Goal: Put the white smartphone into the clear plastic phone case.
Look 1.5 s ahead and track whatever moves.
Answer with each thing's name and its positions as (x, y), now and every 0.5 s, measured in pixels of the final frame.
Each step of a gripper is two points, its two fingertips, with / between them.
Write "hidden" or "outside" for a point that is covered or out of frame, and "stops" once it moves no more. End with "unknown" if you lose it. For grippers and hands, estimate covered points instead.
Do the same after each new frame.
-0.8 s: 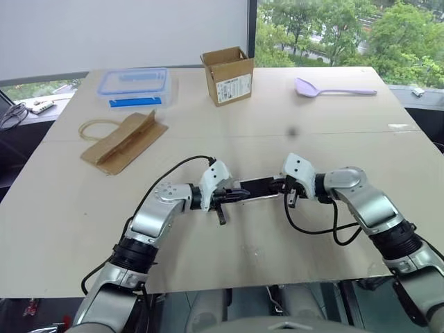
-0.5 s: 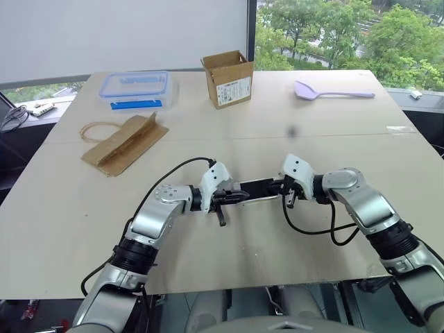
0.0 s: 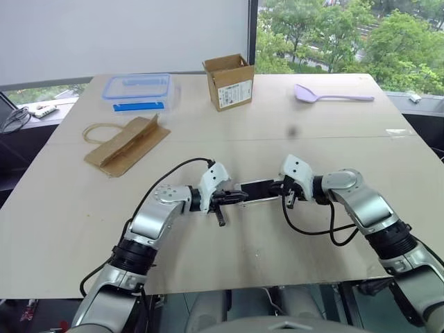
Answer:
left gripper: (248, 195)/(245, 198) (247, 196)/(244, 199) (246, 184)/(242, 185) (230, 186)/(219, 168)
right gripper: (268, 187)/(271, 191) (271, 191)/(274, 189) (271, 187)/(275, 183) (311, 196)/(324, 175)

